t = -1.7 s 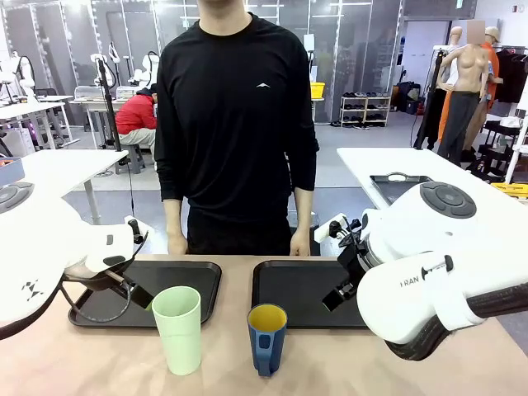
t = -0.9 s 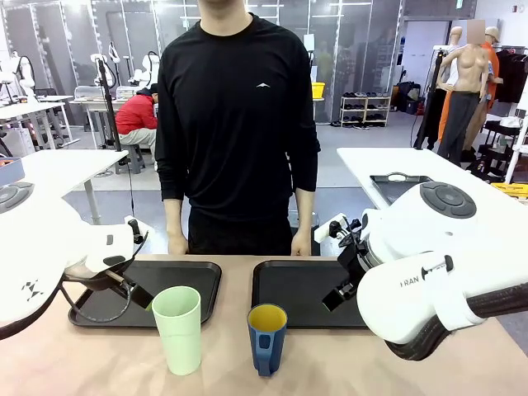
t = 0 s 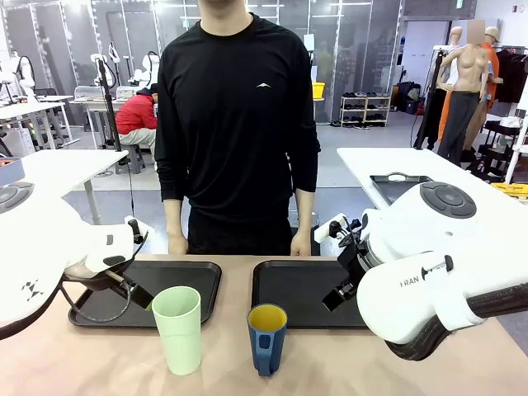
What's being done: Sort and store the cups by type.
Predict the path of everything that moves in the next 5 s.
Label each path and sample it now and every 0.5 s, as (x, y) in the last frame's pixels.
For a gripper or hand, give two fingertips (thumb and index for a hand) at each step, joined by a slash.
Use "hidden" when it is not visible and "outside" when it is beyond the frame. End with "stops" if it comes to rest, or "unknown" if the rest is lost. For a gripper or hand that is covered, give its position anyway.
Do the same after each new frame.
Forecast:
robot's left gripper: (149, 306)/(123, 288) (149, 306)/(123, 288) (149, 306)/(123, 288) (149, 306)/(123, 288) (149, 306)/(123, 288) (144, 304)/(117, 287) (144, 289)/(117, 272) (135, 249)/(105, 231) (134, 252)/(107, 231) (106, 263)/(81, 241) (88, 267)/(61, 249)
robot's right gripper: (356, 284)/(329, 305) (356, 284)/(329, 305) (356, 284)/(329, 305) (356, 284)/(329, 305) (356, 284)/(329, 305) (356, 284)/(329, 305) (363, 261)/(334, 283) (387, 225)/(348, 249) (386, 222)/(349, 249) (404, 231)/(371, 256) (416, 243)/(381, 263)

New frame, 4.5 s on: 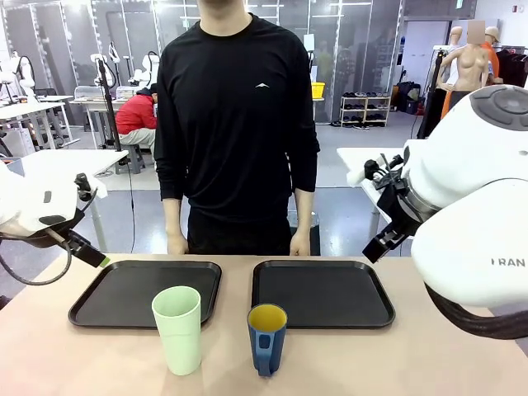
hand on the left: (186, 256)/(178, 263) (187, 256)/(180, 263) (188, 256)/(181, 262) (176, 213)/(173, 213) (155, 141)/(159, 130) (134, 69)/(145, 47) (174, 170)/(164, 183) (196, 229)/(177, 259) (198, 229)/(178, 259) (201, 230)/(178, 260) (203, 231)/(179, 262)
hand on the right: (291, 255)/(299, 262) (292, 255)/(299, 262) (292, 255)/(299, 262) (292, 255)/(299, 260) (291, 254)/(299, 259) (291, 253)/(299, 257) (285, 247)/(290, 251) (285, 244)/(287, 249) (290, 249)/(294, 253) (295, 253)/(302, 257) (296, 254)/(303, 258)
robot's left gripper: (106, 263)/(81, 241) (88, 267)/(61, 249) (73, 278)/(42, 267) (70, 287)/(37, 281) (71, 286)/(37, 280) (70, 286)/(37, 280) (70, 286)/(37, 280) (70, 286)/(37, 280) (70, 286)/(37, 280) (70, 286)/(38, 280) (54, 296)/(35, 275)
robot's right gripper: (404, 231)/(371, 256) (416, 243)/(381, 263) (431, 263)/(395, 275) (439, 282)/(402, 286) stops

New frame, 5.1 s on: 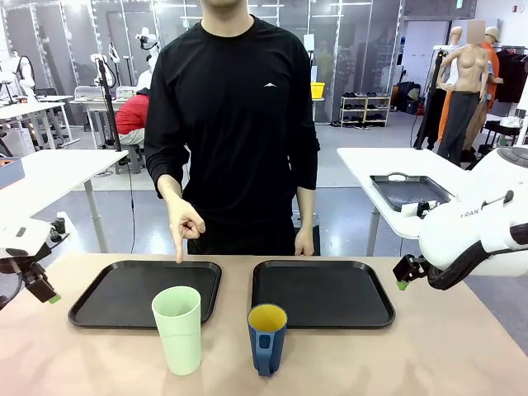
robot's left gripper: (55, 299)/(40, 274) (75, 303)/(77, 271) (77, 304)/(80, 272) (108, 316)/(111, 284) (123, 333)/(134, 300) (117, 354)/(139, 321) (136, 346)/(155, 314) (136, 346)/(155, 315) (137, 352)/(155, 321) (140, 350)/(158, 317) (156, 339)/(169, 307)

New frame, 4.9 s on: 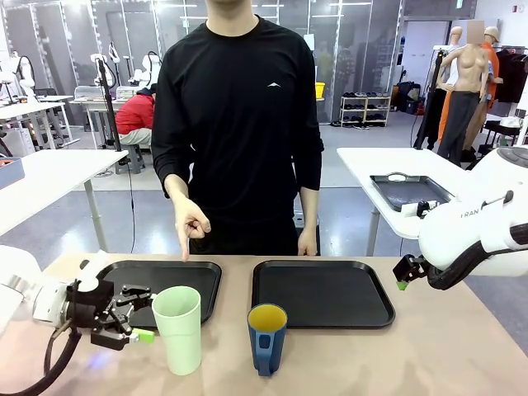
light green cup: (178, 329) (178, 329) (181, 332) (182, 334) (184, 334) (185, 334) (186, 334) (182, 329) (160, 310) (138, 291) (125, 279)
hand on the left: (208, 231)/(185, 261) (210, 231)/(187, 262) (210, 231)/(186, 262) (208, 232)/(185, 262) (203, 234)/(186, 256) (198, 235)/(187, 251) (193, 240)/(187, 249) (187, 254)/(183, 260) stops
robot's left gripper: (154, 337)/(168, 306) (159, 345)/(174, 314) (165, 352)/(181, 320) (170, 355)/(187, 322) (181, 354)/(197, 322) (187, 359)/(204, 327) (195, 353)/(207, 331) (192, 351)/(206, 324) (163, 307)/(176, 283) (134, 295)/(149, 272) (132, 295)/(148, 272)

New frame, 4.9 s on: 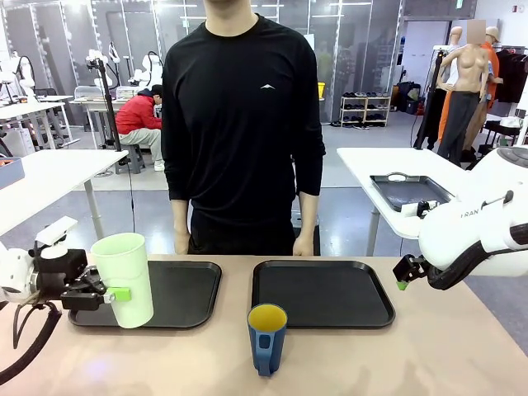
light green cup: (125, 279) (125, 279) (125, 279) (125, 274) (125, 269) (126, 262) (134, 252) (134, 262) (135, 269) stops
hand on the left: (186, 256)/(182, 262) (186, 255)/(182, 262) (140, 120)/(140, 106) (153, 156)/(147, 157) (167, 192)/(154, 208) (178, 220)/(160, 249) (188, 221)/(167, 249) (190, 223)/(169, 251) (190, 225)/(170, 252) (189, 226)/(176, 245) (190, 242)/(184, 251)
hand on the right: (295, 257)/(301, 264) (294, 256)/(300, 263) (292, 256)/(299, 262) (288, 253)/(294, 259) (284, 251)/(289, 256) (280, 251)/(285, 256) (289, 254)/(296, 257) (293, 255)/(300, 259) stops
robot's left gripper: (132, 295)/(148, 272) (132, 295)/(148, 272) (132, 295)/(148, 272) (132, 295)/(148, 272) (132, 295)/(148, 272) (136, 274)/(145, 255) (146, 262)/(149, 247) (146, 274)/(147, 258) (147, 280)/(148, 264) (145, 284)/(146, 265) (139, 286)/(140, 267)

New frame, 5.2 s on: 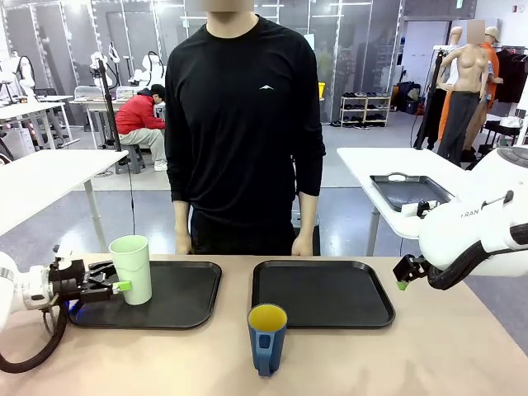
hand on the left: (191, 252)/(186, 261) (192, 252)/(186, 261) (193, 252)/(187, 261) (194, 252)/(187, 262) (194, 252)/(187, 262) (193, 252)/(187, 262) (193, 252)/(186, 261) (190, 252)/(183, 260) (184, 252)/(177, 257) (181, 252)/(173, 257) (186, 252)/(179, 260)
hand on the right: (293, 256)/(300, 263) (294, 256)/(301, 262) (295, 255)/(302, 261) (295, 254)/(303, 260) (295, 254)/(302, 260) (293, 254)/(301, 259) (287, 122)/(299, 117) (263, 150)/(280, 168) (248, 224)/(266, 261) (246, 226)/(264, 261) (250, 227)/(268, 264)
robot's left gripper: (132, 286)/(133, 268) (111, 287)/(111, 268) (83, 288)/(85, 265) (73, 287)/(75, 263) stops

